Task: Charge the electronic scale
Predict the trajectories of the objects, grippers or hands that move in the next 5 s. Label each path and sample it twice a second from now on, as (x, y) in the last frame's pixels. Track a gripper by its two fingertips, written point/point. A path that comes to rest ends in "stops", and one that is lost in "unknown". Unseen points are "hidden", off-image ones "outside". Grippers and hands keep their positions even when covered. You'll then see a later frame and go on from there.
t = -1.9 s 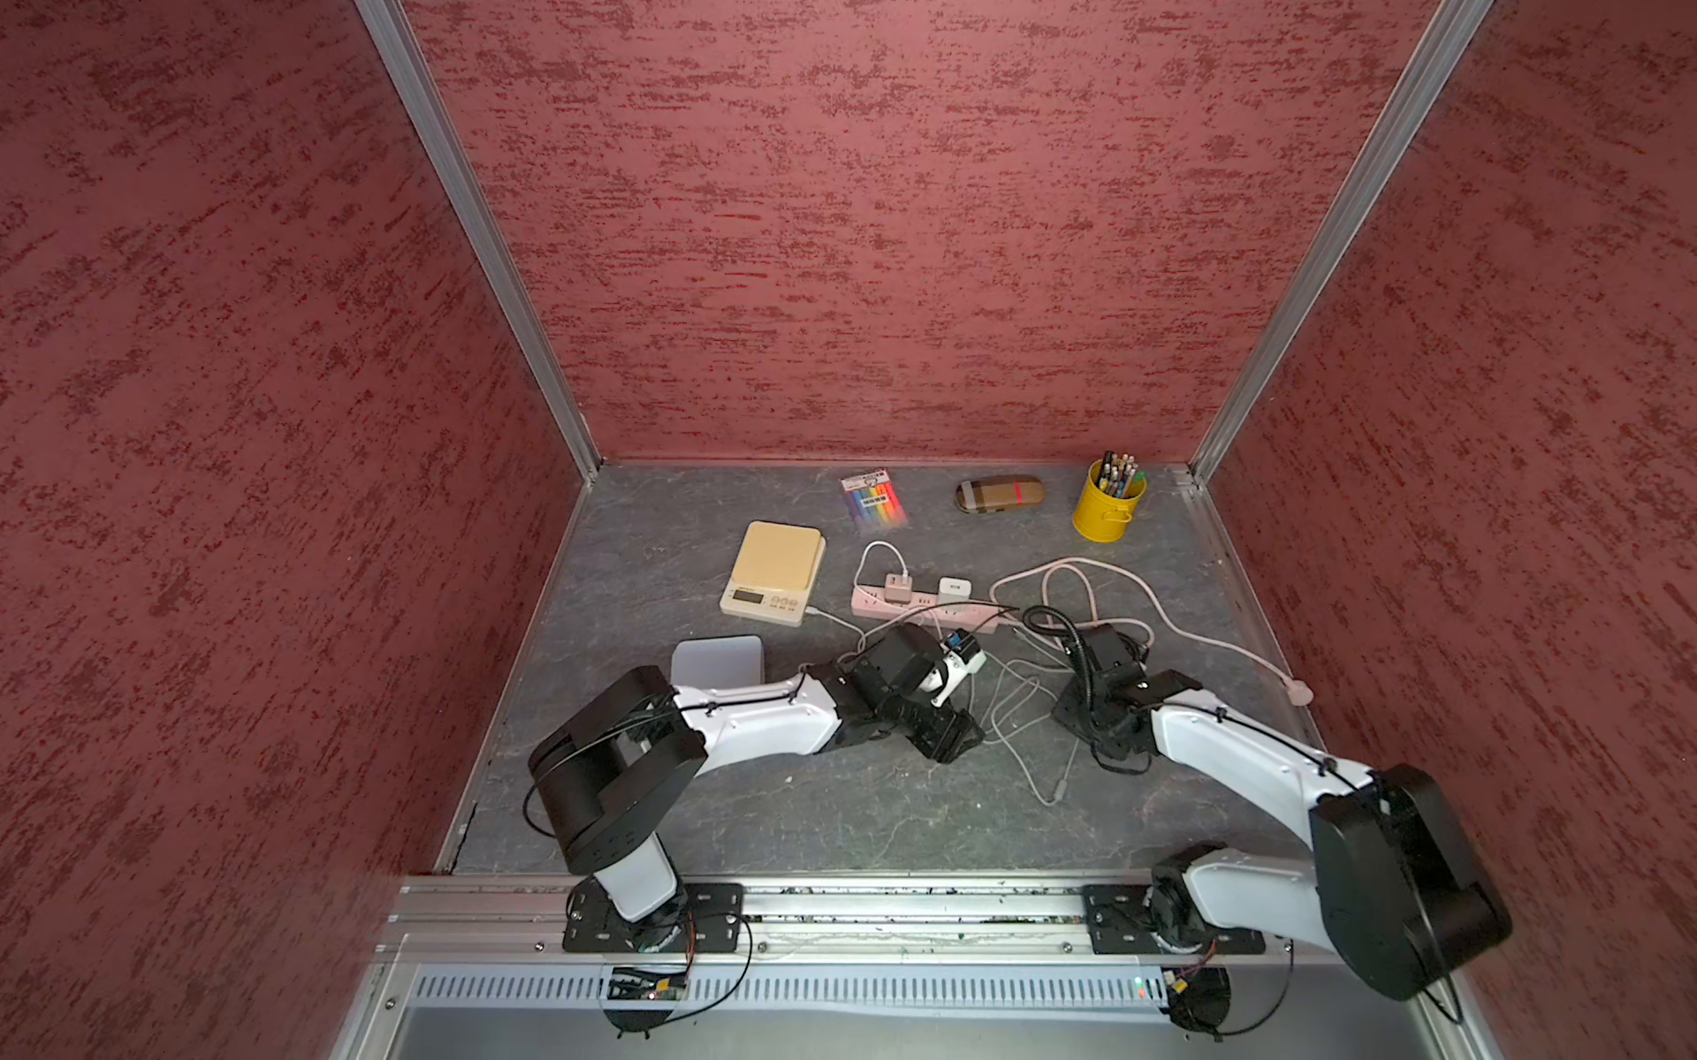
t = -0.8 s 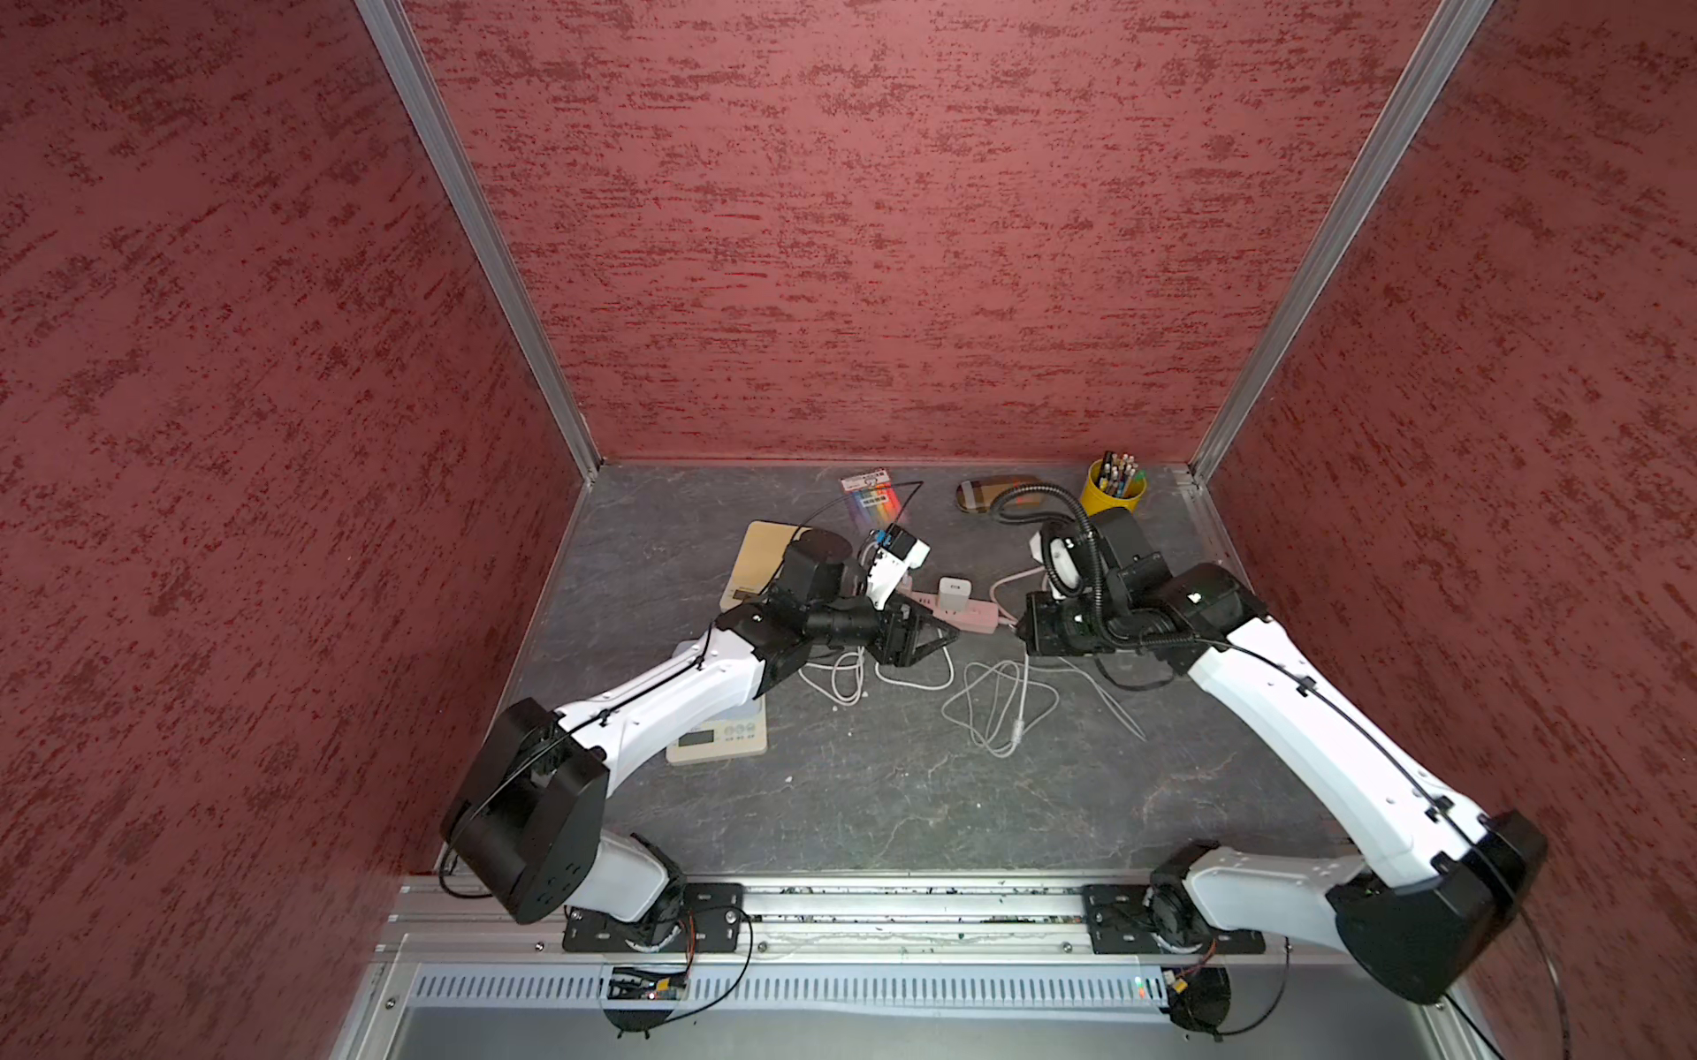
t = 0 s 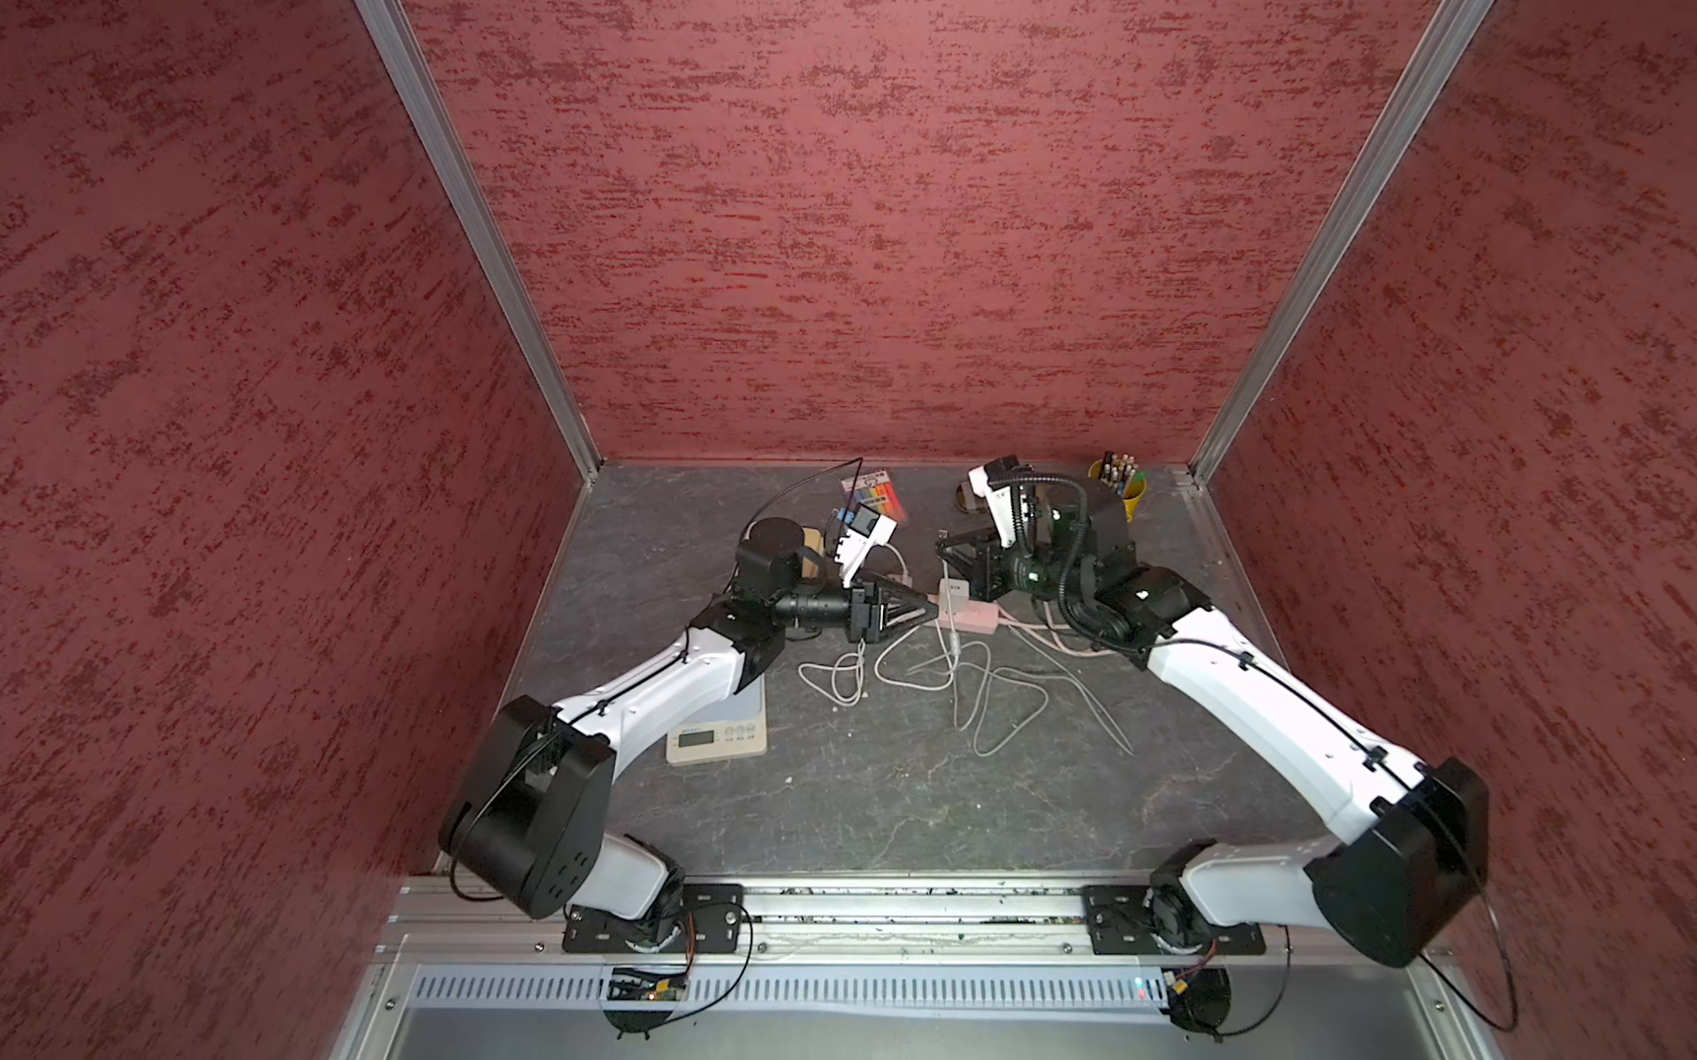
white charging cable: (1015, 689) (1013, 686) (1009, 685) (997, 678) (994, 676) (989, 673) (984, 670) stops
robot's left gripper: (927, 599)/(936, 610) (942, 591)/(946, 595) (943, 583)/(943, 584) (931, 573)/(931, 573) (925, 568)/(927, 569) (881, 549)/(902, 545) (863, 556)/(874, 548) (861, 566)/(863, 564) (868, 524)/(870, 523) (865, 525)/(867, 524) (863, 537)/(864, 536)
robot's right gripper: (936, 548)/(938, 547) (926, 551)/(927, 550) (928, 556)/(946, 547) (932, 605)/(952, 597) (903, 615)/(903, 615) (908, 610)/(908, 610) (899, 631)/(899, 630) (899, 617)/(927, 607) (874, 595)/(886, 602) (867, 566)/(868, 575) (873, 553)/(871, 562)

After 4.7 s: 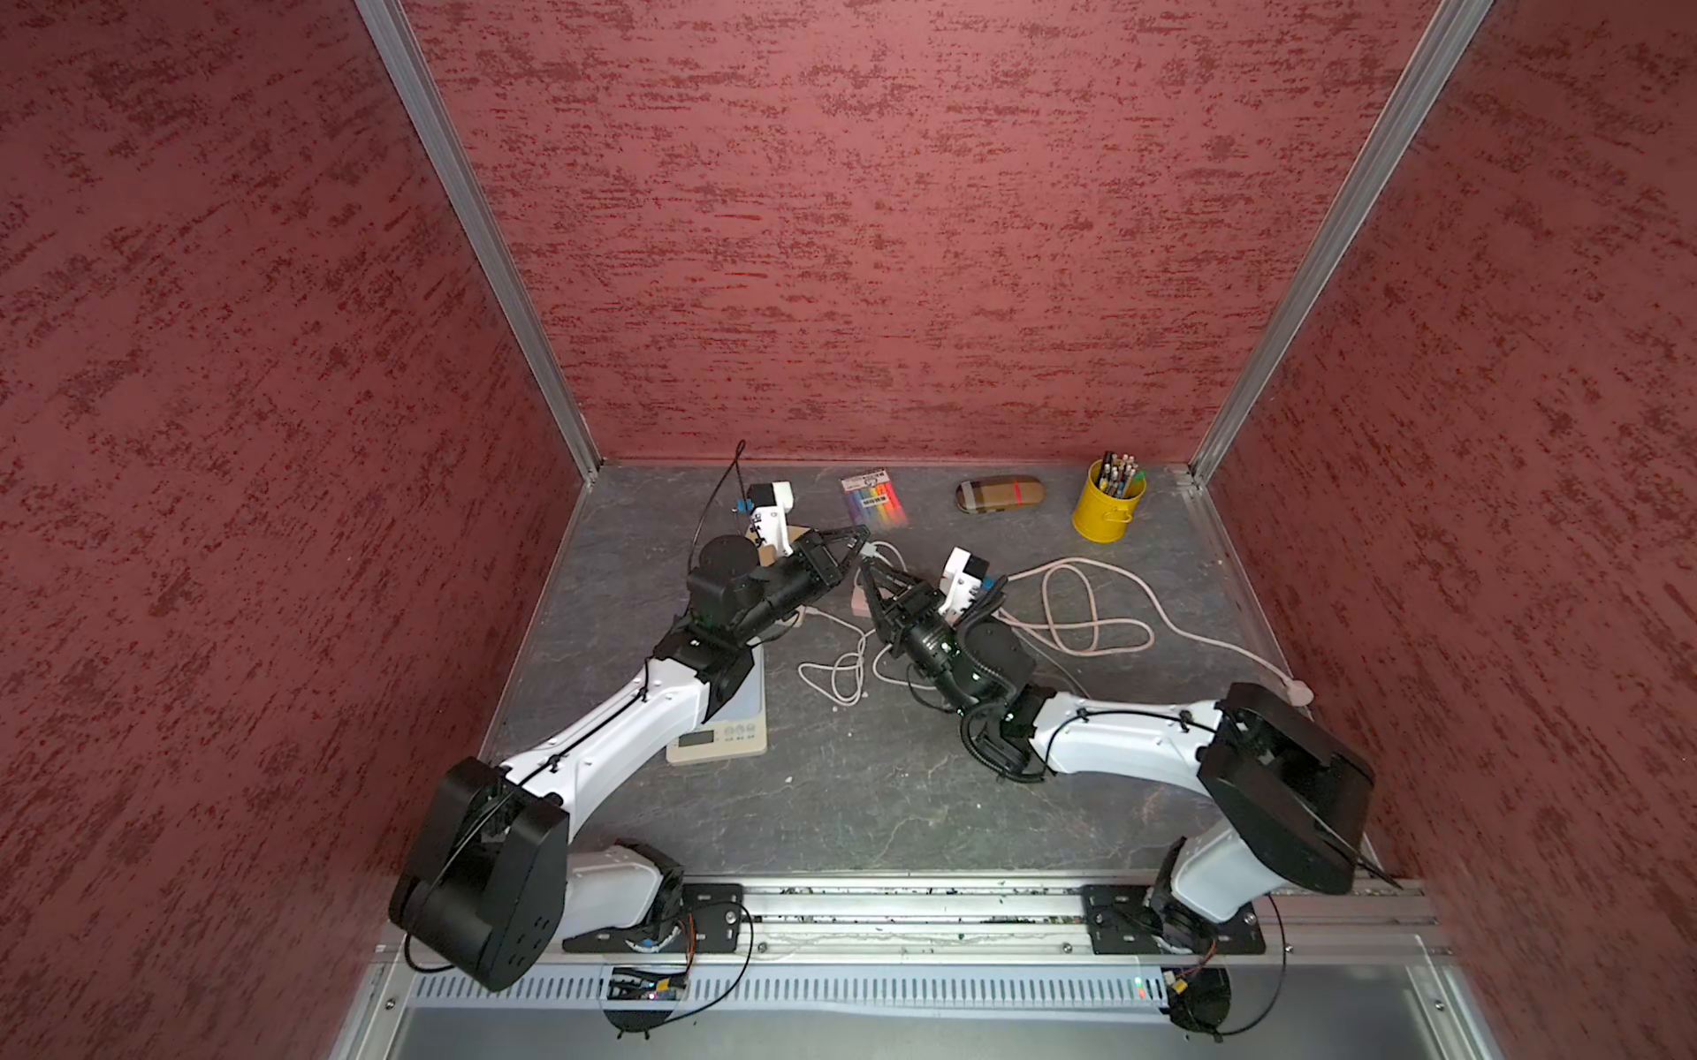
white charging cable: (976, 665) (976, 665) (976, 665) (984, 666) (1026, 673) (1069, 659) (1074, 637) stops
robot's left gripper: (864, 532)/(866, 531) (863, 537)/(865, 536) (864, 540)/(865, 538) (861, 543)/(864, 539) (830, 549)/(853, 540) (890, 586)/(908, 581) (917, 617)/(934, 613) stops
robot's right gripper: (867, 560)/(866, 571) (873, 553)/(872, 560) (876, 549)/(875, 558) (871, 546)/(871, 547) (942, 503)/(944, 503) (933, 559)/(935, 557) (953, 575)/(954, 573) stops

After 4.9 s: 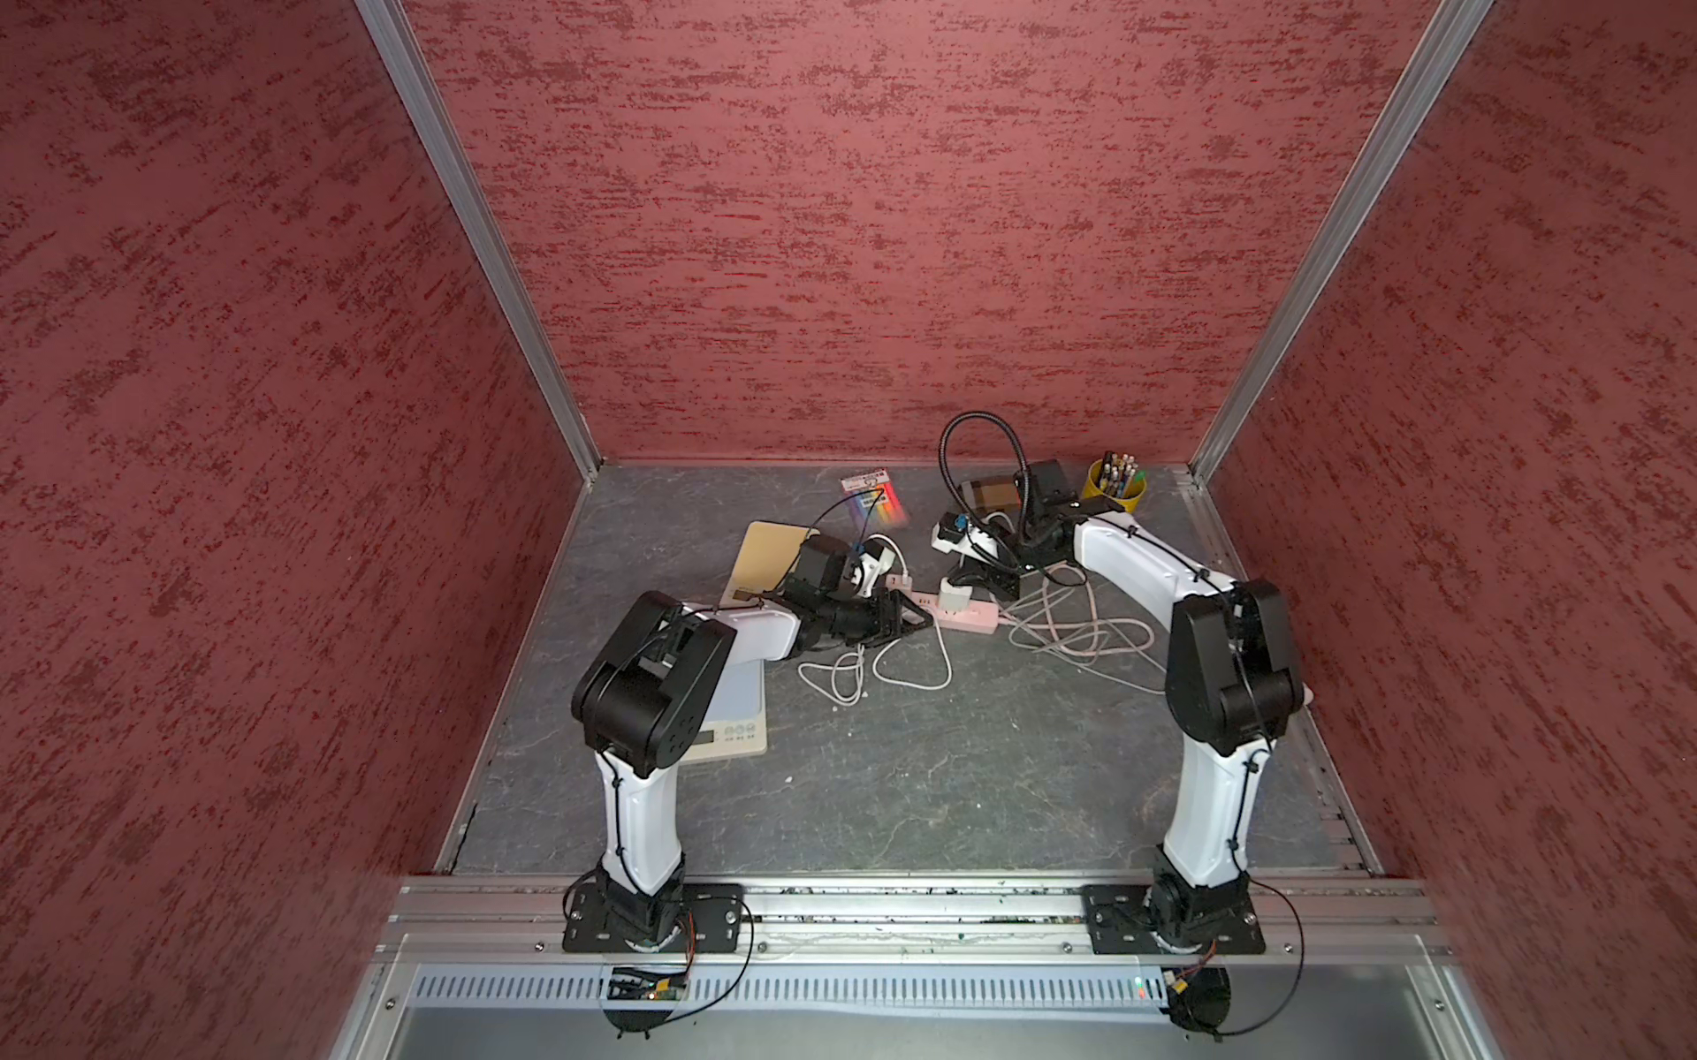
pink power strip with chargers: (925, 607) (925, 607) (928, 611) (933, 620) (944, 639) stops
white charging cable: (1074, 628) (1076, 632) (1074, 636) (1073, 642) (1079, 656) (1079, 663) stops
robot's left gripper: (914, 628)/(931, 621) (910, 629)/(927, 622) (900, 614)/(919, 607) (892, 617)/(911, 612) (892, 630)/(912, 625) (927, 680)/(949, 685) (980, 704)/(1000, 730) (988, 680)/(1006, 703) (986, 688)/(1004, 717) (1048, 692)/(1060, 720) (1035, 693)/(1048, 720)
robot's right gripper: (955, 584)/(955, 582) (952, 592)/(952, 590) (953, 607)/(962, 576) (952, 622)/(980, 594) (955, 583)/(984, 578) (964, 651)/(991, 653) (989, 662)/(1021, 667) (988, 648)/(1026, 646) (960, 605)/(993, 596) (1064, 551)/(1115, 562) (1085, 571)/(1133, 587)

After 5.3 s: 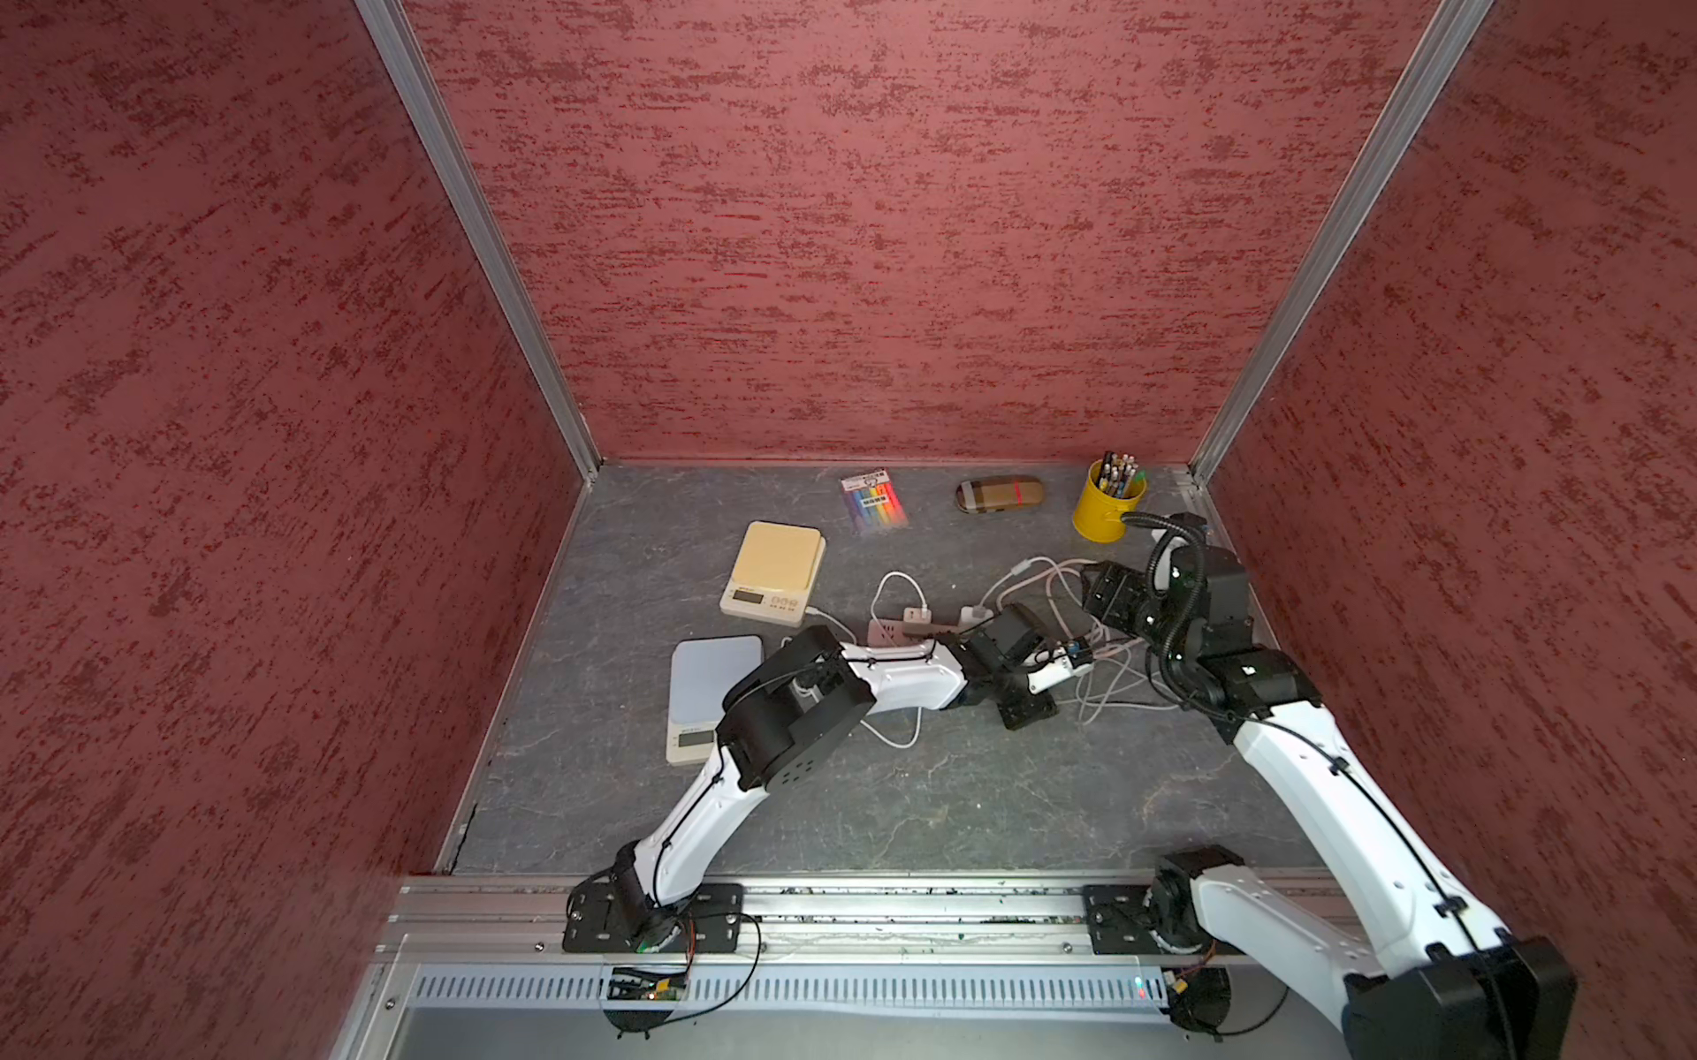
white charging cable: (1090, 668) (1087, 676) (1061, 674) (1037, 678) (1013, 686) (991, 691) (973, 693) stops
robot's left gripper: (1043, 689)/(1054, 714) (1034, 722)/(1034, 725) (951, 676)/(952, 678) (894, 641)/(895, 642) (876, 647)/(877, 648) (861, 634)/(873, 644) (849, 605)/(864, 611) (873, 603)/(873, 603) (866, 599)/(869, 599) (870, 603)/(870, 603) (852, 598)/(852, 598)
robot's right gripper: (1084, 569)/(1130, 585) (1084, 571)/(1124, 585) (1025, 574)/(1045, 575) (949, 639)/(982, 618) (889, 662)/(915, 623) (882, 650)/(882, 650) (873, 650)/(873, 650) (872, 651)/(872, 651) (867, 643)/(867, 643) (867, 643)/(867, 643) (881, 626)/(898, 610)

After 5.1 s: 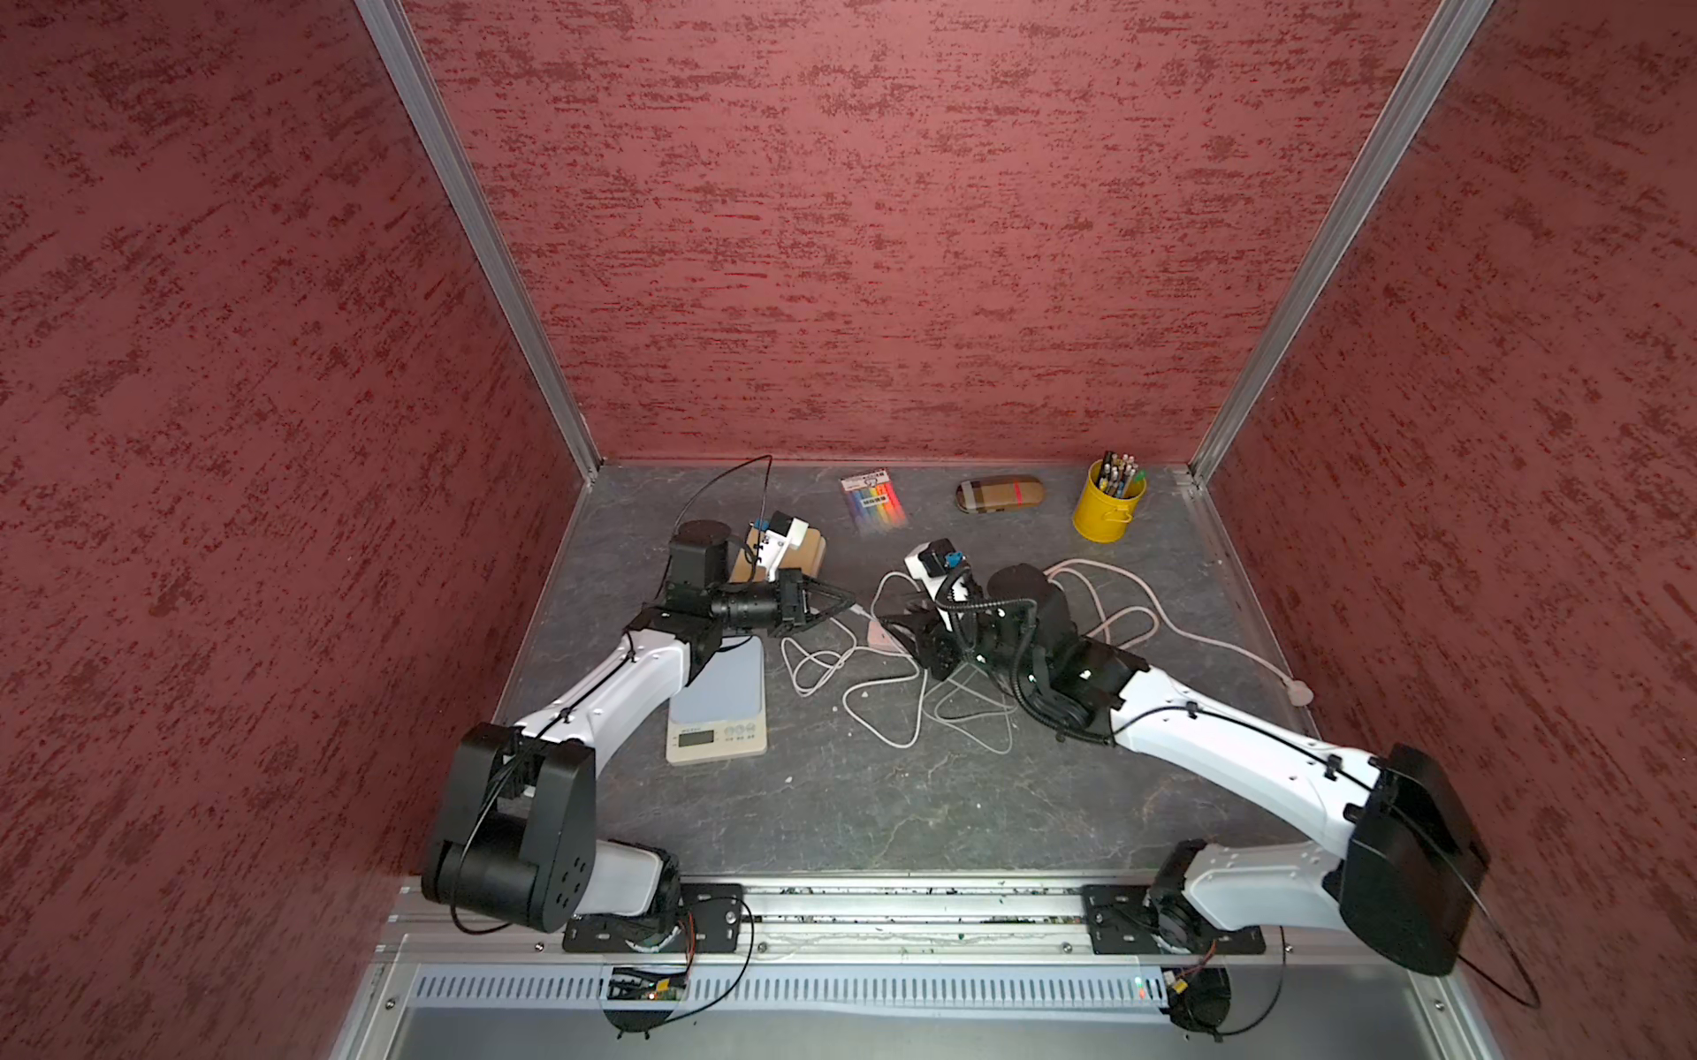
white charging cable: (965, 694) (961, 692) (958, 692) (955, 692) (952, 700) (942, 707) (931, 713) (926, 717) (921, 720) (920, 720) (930, 704)
robot's left gripper: (851, 600)/(852, 599) (851, 601)/(852, 601) (849, 601)/(849, 600) (845, 604)/(846, 604) (770, 585)/(788, 572) (680, 666)/(702, 641) (688, 680)/(712, 659) (658, 688)/(688, 662) (674, 705)/(701, 680) (682, 696)/(708, 674) (776, 621)/(796, 621)
robot's right gripper: (881, 620)/(898, 603) (858, 620)/(867, 609) (854, 618)/(856, 616) (848, 623)/(850, 620) (836, 638)/(838, 635) (802, 729)/(803, 726) (793, 742)/(794, 739) (788, 742)/(788, 739) (782, 744)/(782, 743) (786, 753)/(786, 751) (820, 660)/(821, 659)

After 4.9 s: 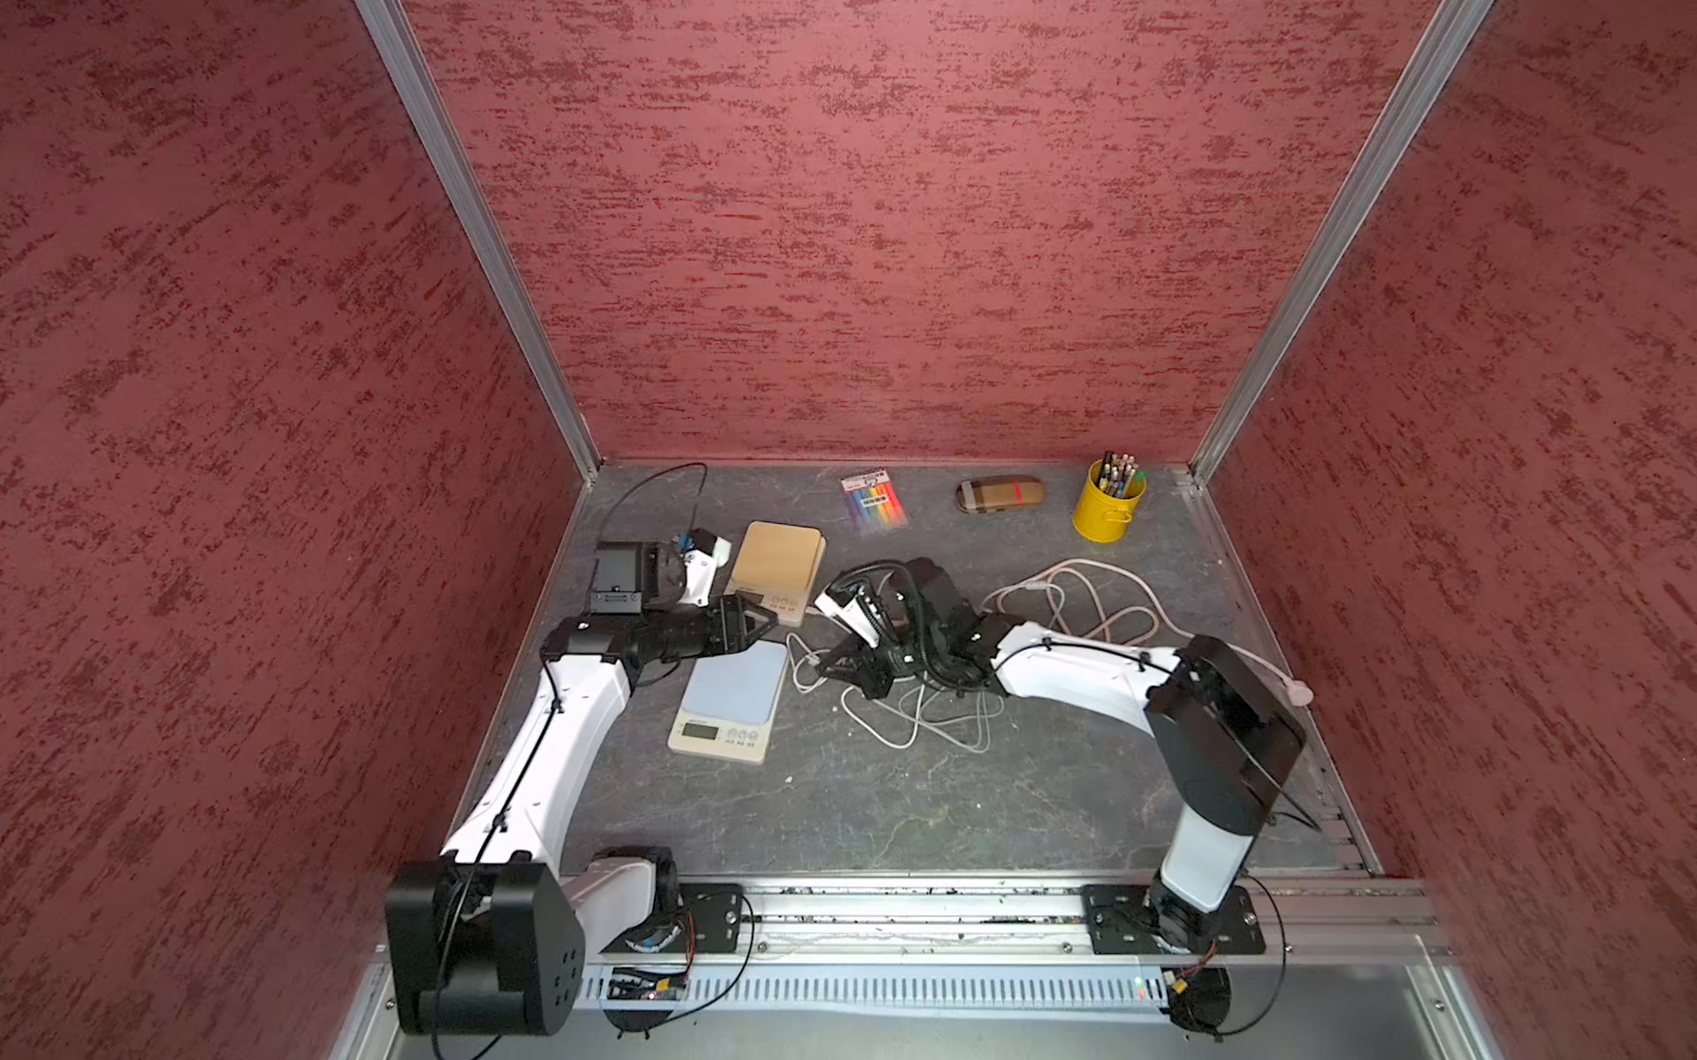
white charging cable: (931, 705) (928, 700) (928, 700) (926, 697) (925, 699) (925, 700) (923, 702) (914, 716) (907, 723) stops
robot's left gripper: (753, 623)/(774, 619) (810, 631)/(817, 632) (820, 633)/(820, 633) (803, 631)/(804, 630) (800, 640)/(801, 639) (801, 641)/(801, 640) (782, 642)/(797, 628) (683, 677)/(717, 660) (684, 698)/(715, 675) stops
robot's right gripper: (816, 673)/(817, 673) (825, 651)/(825, 651) (823, 648)/(823, 648) (835, 634)/(847, 618) (818, 657)/(830, 637) (809, 657)/(815, 648) (809, 659)/(809, 659) (809, 740)/(810, 740) (797, 749)/(798, 749) stops

